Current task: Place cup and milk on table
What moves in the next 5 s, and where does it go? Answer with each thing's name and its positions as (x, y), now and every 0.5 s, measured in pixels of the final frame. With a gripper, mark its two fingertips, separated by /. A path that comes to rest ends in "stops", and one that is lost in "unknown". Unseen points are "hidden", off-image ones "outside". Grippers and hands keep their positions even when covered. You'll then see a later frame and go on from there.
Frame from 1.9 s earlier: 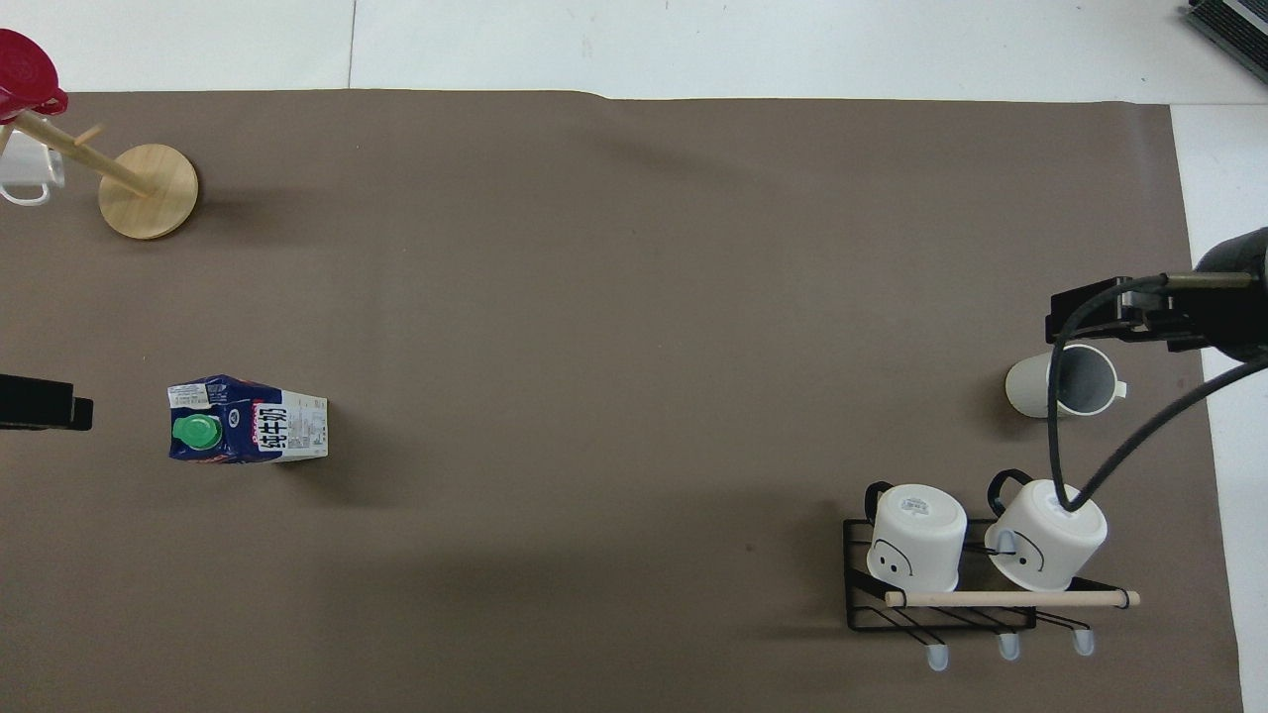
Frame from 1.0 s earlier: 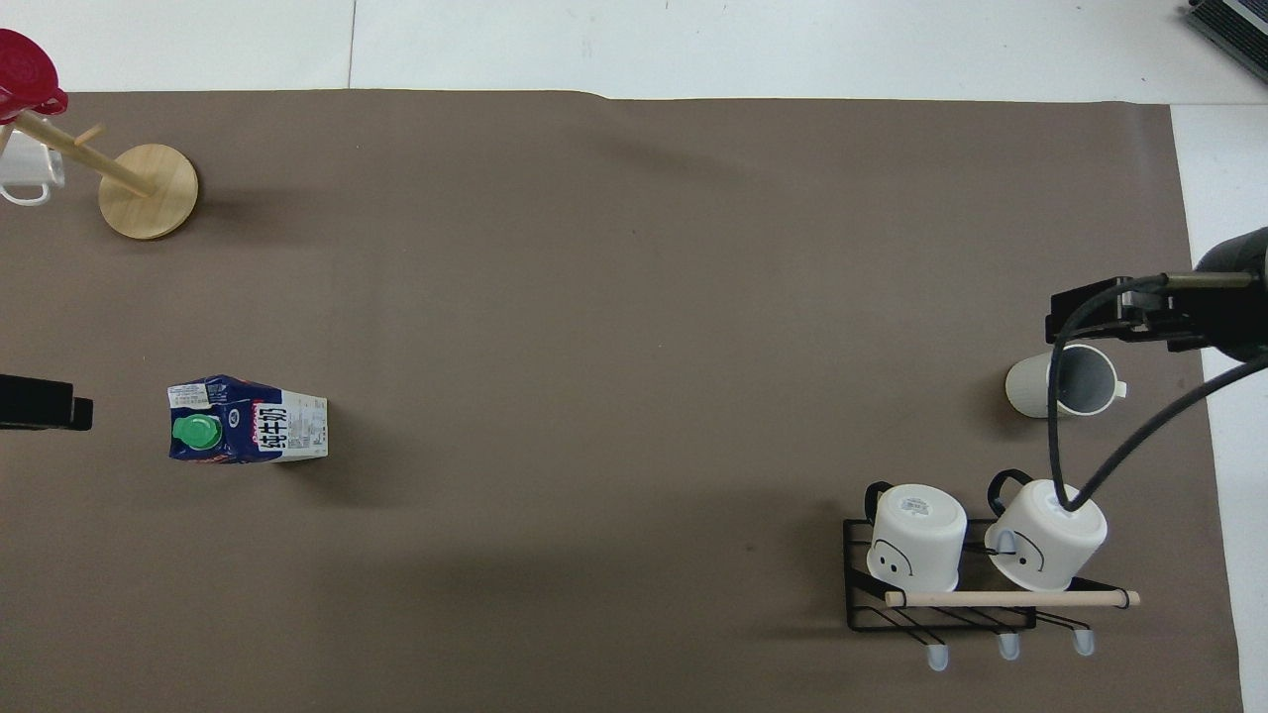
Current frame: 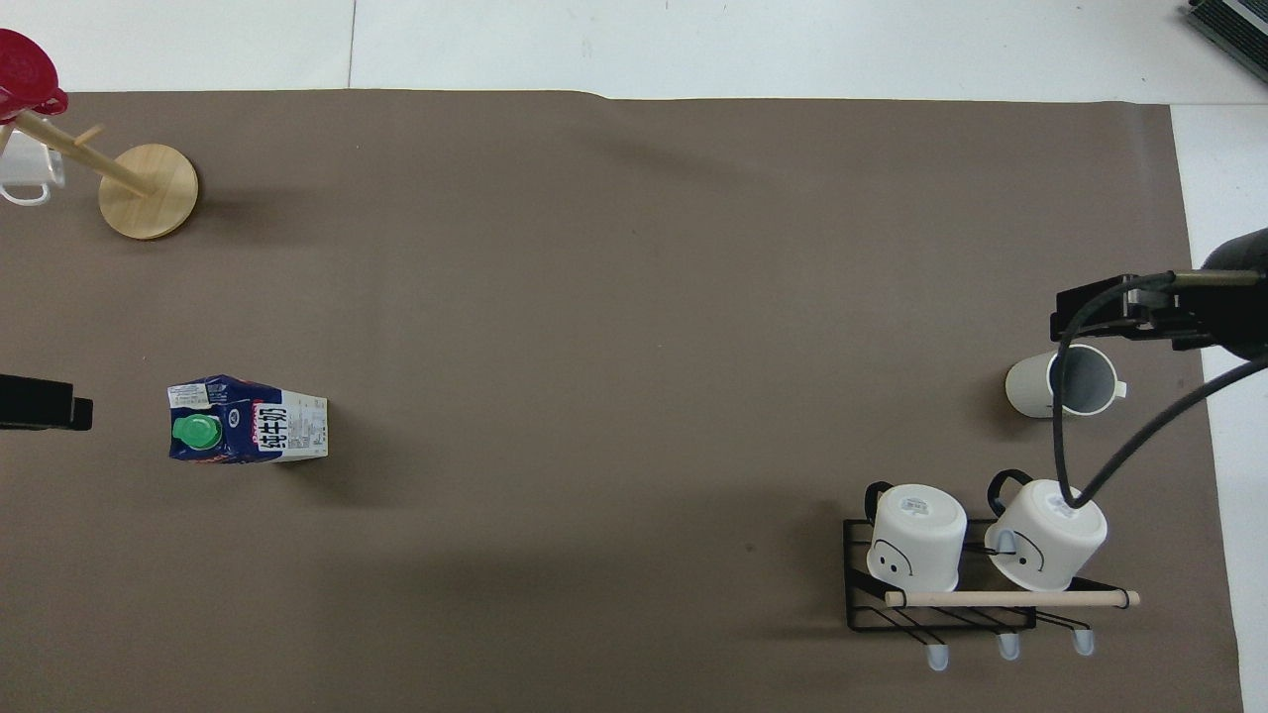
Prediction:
white cup with dark interior: (1062, 382) (1062, 382) (1062, 382) (1062, 382) (1062, 382) (1062, 382) (1062, 382) (1062, 382) (1062, 380) (1060, 367) (1039, 356)
robot's left gripper: (76, 413)/outside (75, 413)/outside (75, 413)/outside (75, 413)/outside (77, 413)/outside (78, 414)/outside (87, 415)/outside (109, 434)/outside (220, 438)/(125, 442) (252, 432)/(165, 432) (261, 432)/(177, 428)
robot's right gripper: (1175, 335)/(1060, 327) (1176, 334)/(1060, 326) (1186, 326)/(1071, 315) (1189, 322)/(1076, 311) (1196, 308)/(1092, 290) (1106, 334)/(1024, 317) (1076, 355)/(1002, 341) (1070, 372)/(999, 357) (1041, 369)/(1004, 365) (1033, 353)/(1029, 353) (1009, 308)/(1005, 308)

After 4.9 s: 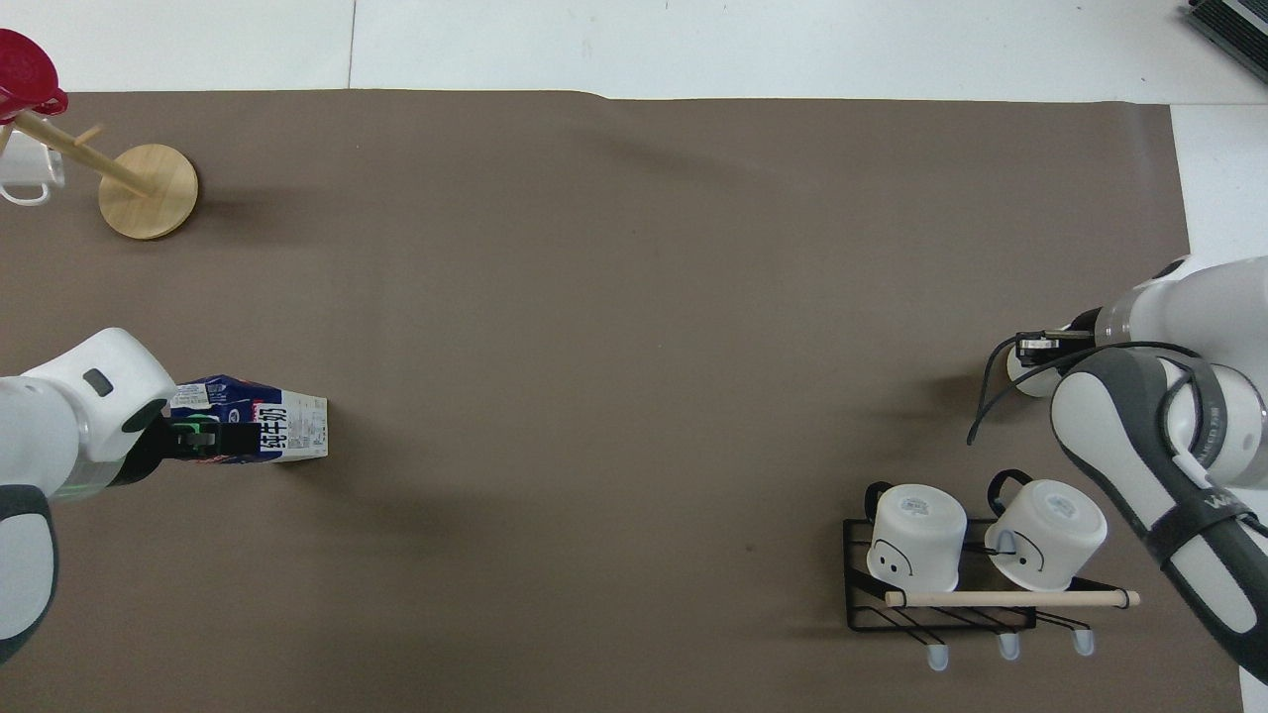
white cup with dark interior: (1062, 362) (942, 327) hidden hidden hidden hidden hidden hidden hidden (584, 444) (584, 444)
blue milk carton: (248, 420) (248, 420) (243, 419) (226, 403) (209, 389) (234, 386) (269, 389) (309, 397) (357, 409) (444, 436) (450, 448)
robot's left gripper: (261, 433)/(177, 429) (253, 427)/(190, 423) (248, 422)/(196, 418) (230, 409)/(182, 406) (193, 384)/(140, 384) (222, 379)/(171, 388) (280, 385)/(230, 396) (326, 395)/(276, 403) (390, 415)/(341, 421) (455, 433)/(408, 439) (457, 444)/(410, 450)
robot's right gripper: (1023, 313)/(1020, 313) (889, 301)/(885, 300) (769, 317)/(766, 316) (667, 348)/(663, 347) (587, 403)/(584, 402) (553, 433)/(550, 432) (566, 435)/(539, 427) (580, 403)/(505, 378) (724, 332)/(638, 303) (937, 302)/(838, 280) (1106, 311)/(998, 304)

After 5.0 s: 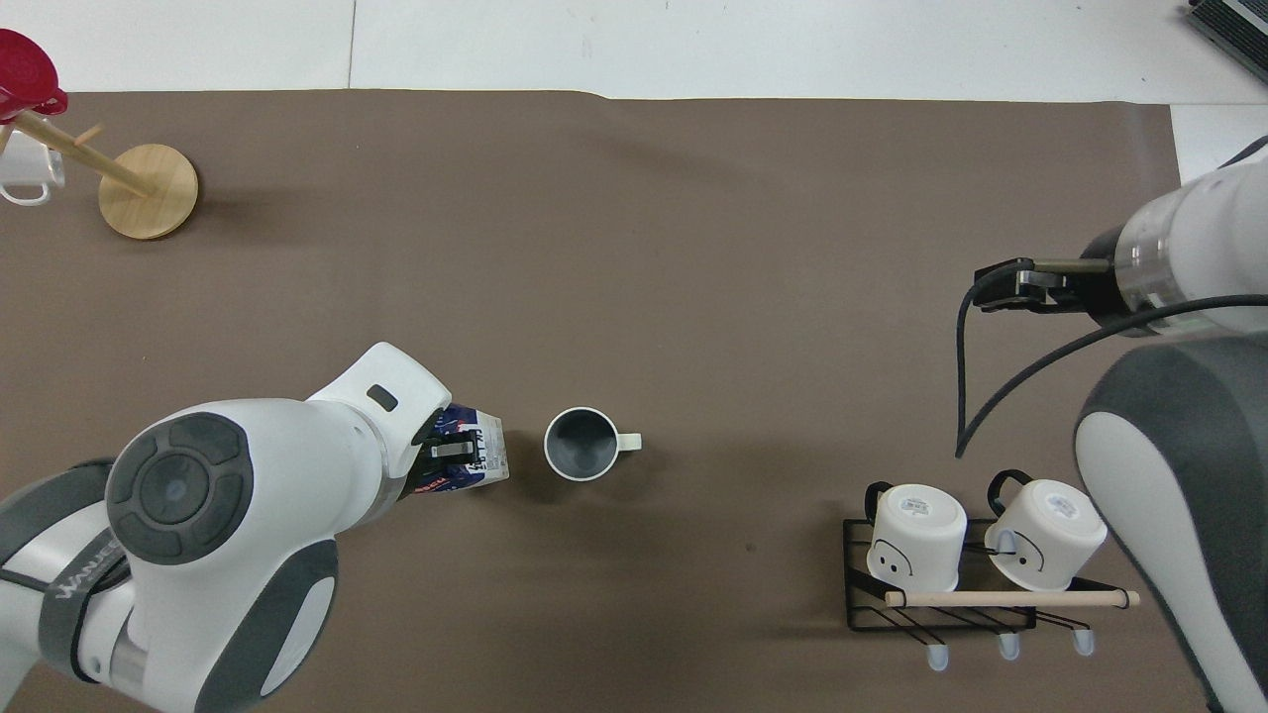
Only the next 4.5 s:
robot's left gripper: (457, 443)/(409, 450) (468, 450)/(422, 456) (469, 451)/(423, 457) (471, 449)/(423, 456) (485, 447)/(404, 458) (461, 440)/(365, 450) (300, 422)/(184, 426) (142, 434)/(18, 437) (120, 438)/outside (120, 438)/outside
robot's right gripper: (1103, 309)/(995, 302) (1122, 350)/(1011, 343) (1131, 357)/(1018, 350) (1147, 355)/(1035, 347) (1152, 355)/(1040, 346) stops

